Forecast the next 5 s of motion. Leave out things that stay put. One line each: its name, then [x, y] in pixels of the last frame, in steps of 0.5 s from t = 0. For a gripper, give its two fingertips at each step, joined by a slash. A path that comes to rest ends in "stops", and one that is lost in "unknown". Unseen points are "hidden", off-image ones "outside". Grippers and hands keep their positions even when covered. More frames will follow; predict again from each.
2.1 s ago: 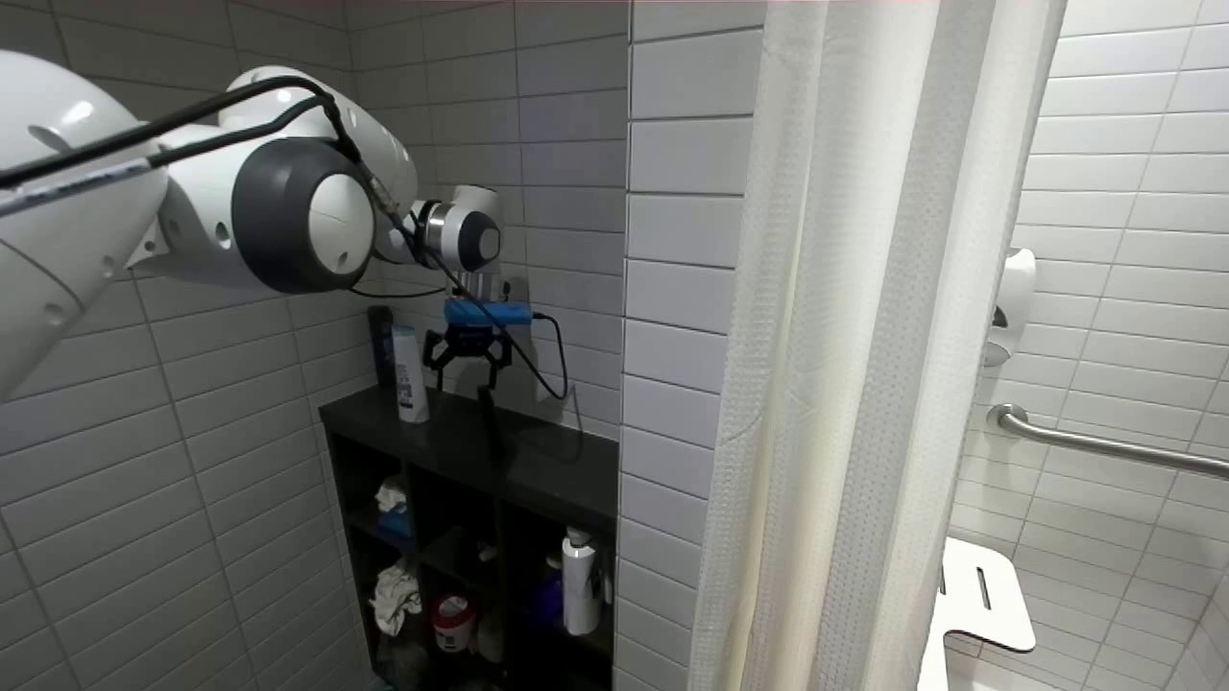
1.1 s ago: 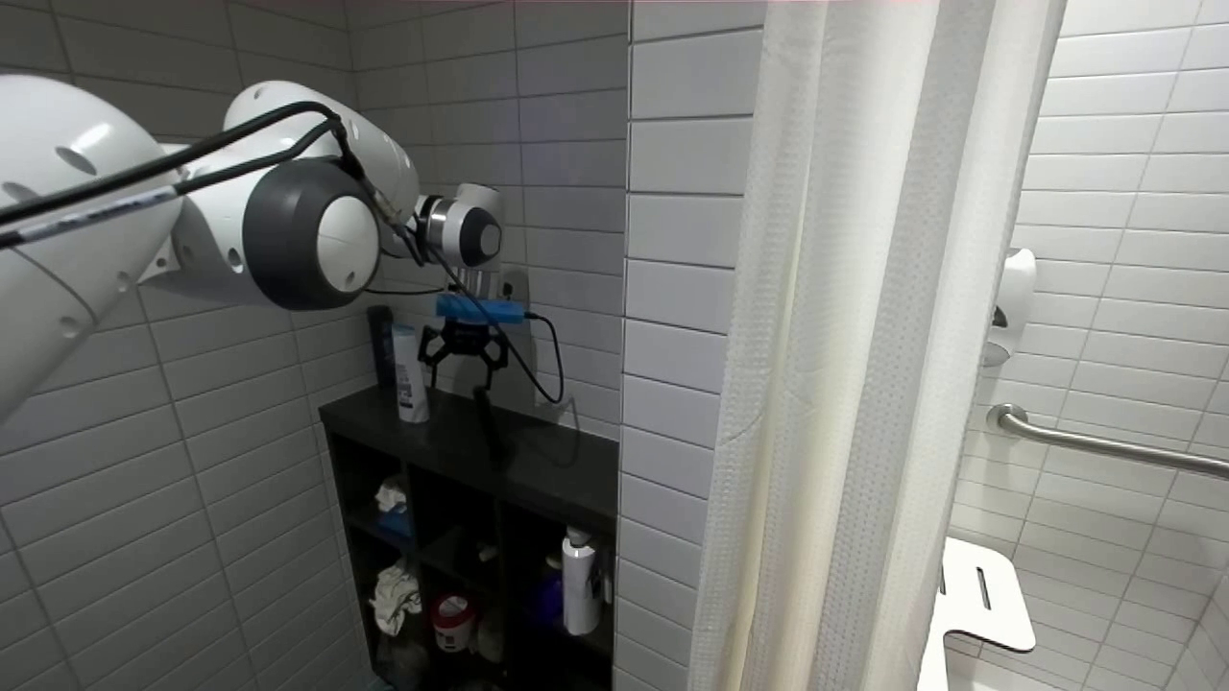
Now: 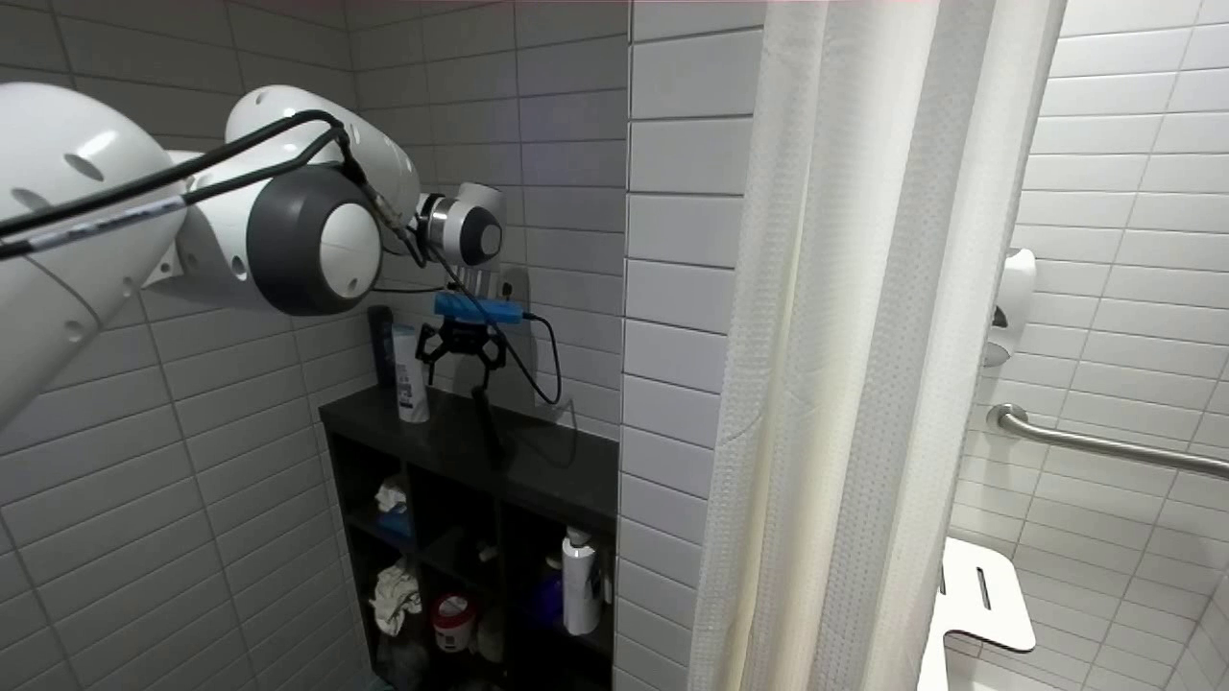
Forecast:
gripper: [482, 388]/[433, 385] [482, 389]/[433, 385] [491, 390]/[441, 386] [502, 392]/[453, 388] [518, 415]/[468, 411] [541, 440]/[492, 438] [540, 440]/[491, 438] [533, 429]/[484, 428] [521, 418]/[472, 418] stops

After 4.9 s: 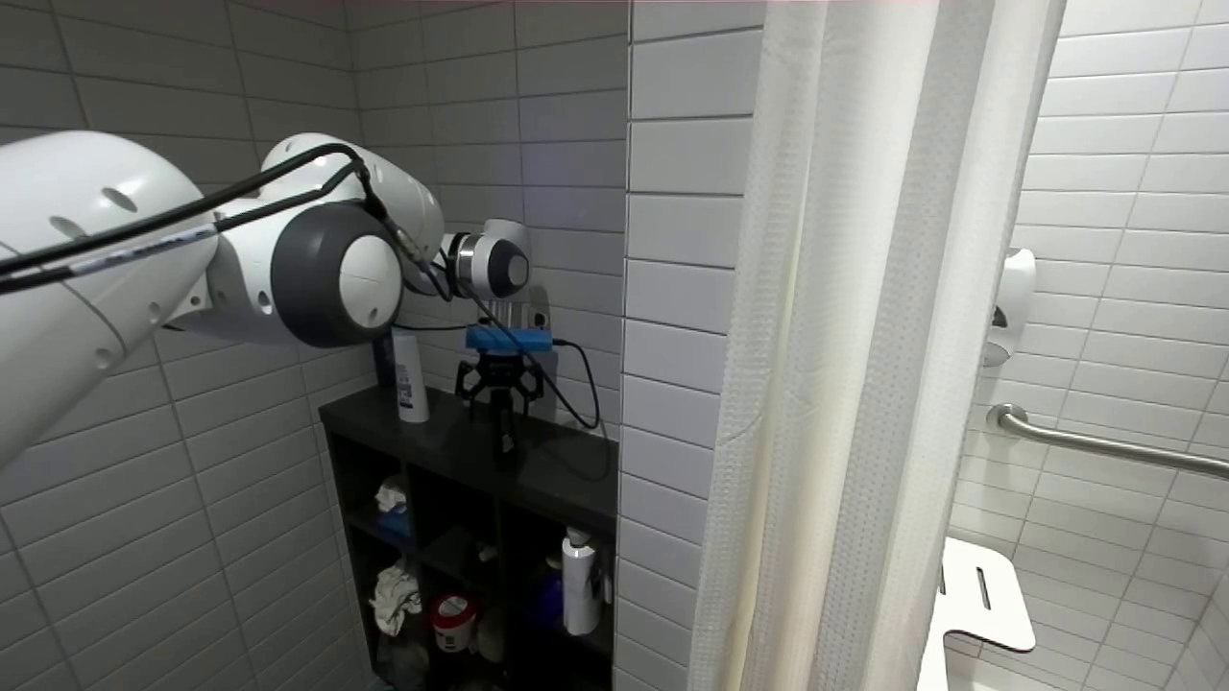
gripper: [523, 420]/[475, 420] [528, 420]/[480, 420] [523, 420]/[488, 421] [510, 421]/[504, 422] [510, 420]/[507, 420] [522, 411]/[497, 413] [530, 399]/[484, 404] [528, 400]/[481, 404] [526, 401]/[482, 406] stops

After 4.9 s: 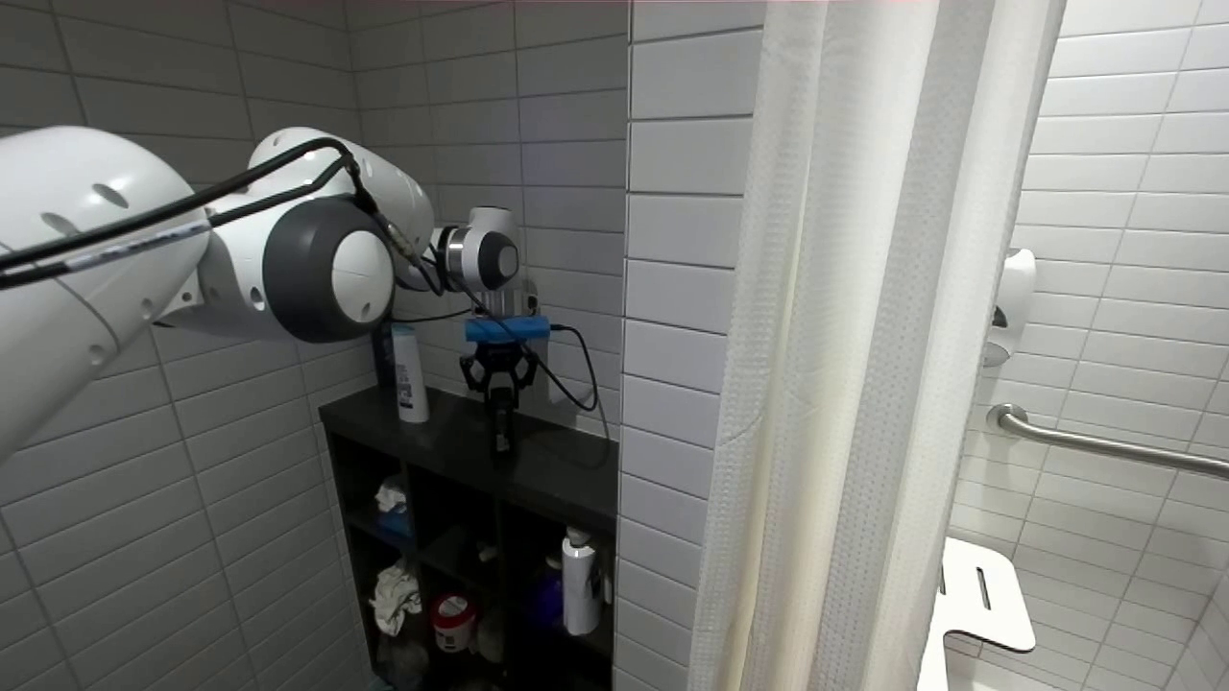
small black bottle: [503, 424] [505, 418] [505, 388] [501, 367] [498, 357] [496, 363] [499, 376] [502, 389] [505, 400] [509, 409] [512, 419]
gripper: [515, 407]/[490, 410] [517, 403]/[492, 406] [518, 374]/[493, 378] [512, 352]/[487, 357] [509, 337]/[484, 342] [506, 349]/[480, 354] [511, 363]/[485, 368] [515, 373]/[489, 377] [519, 390]/[492, 393] [522, 396]/[496, 399] [527, 403]/[501, 405]

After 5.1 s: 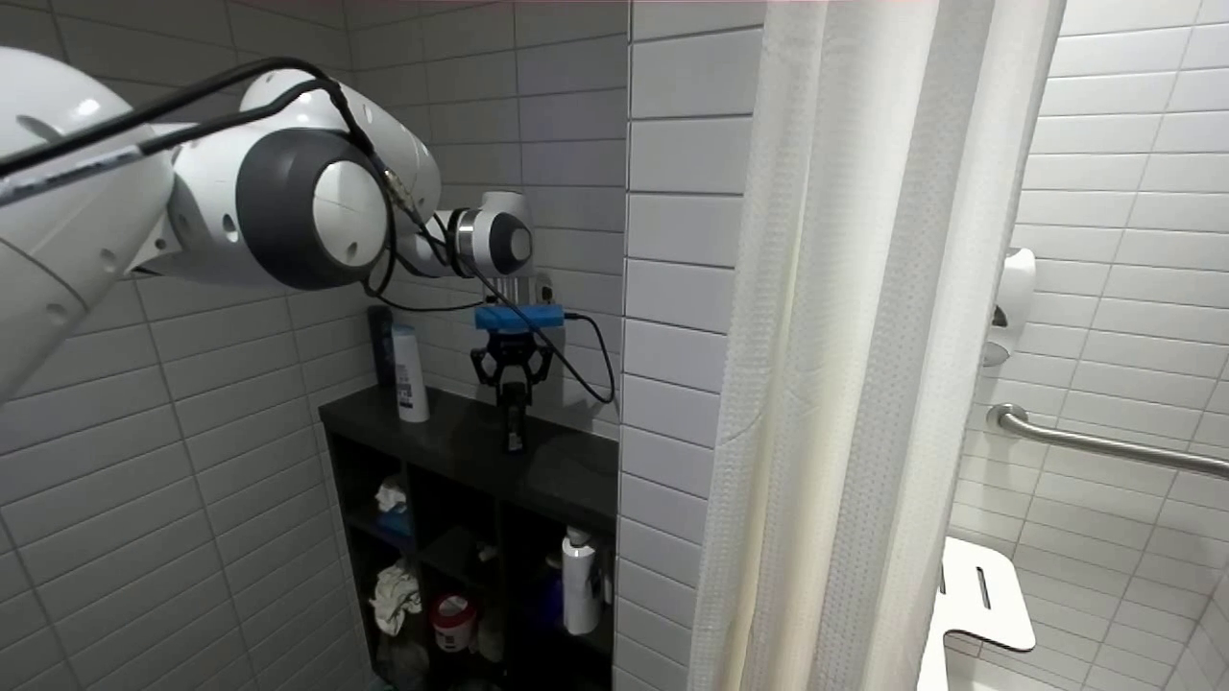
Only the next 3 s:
gripper: [528, 404]/[502, 406] [533, 409]/[507, 412] [536, 417]/[509, 419] [545, 418]/[515, 420] [555, 418]/[507, 421] [539, 398]/[491, 403] [522, 376]/[475, 382]

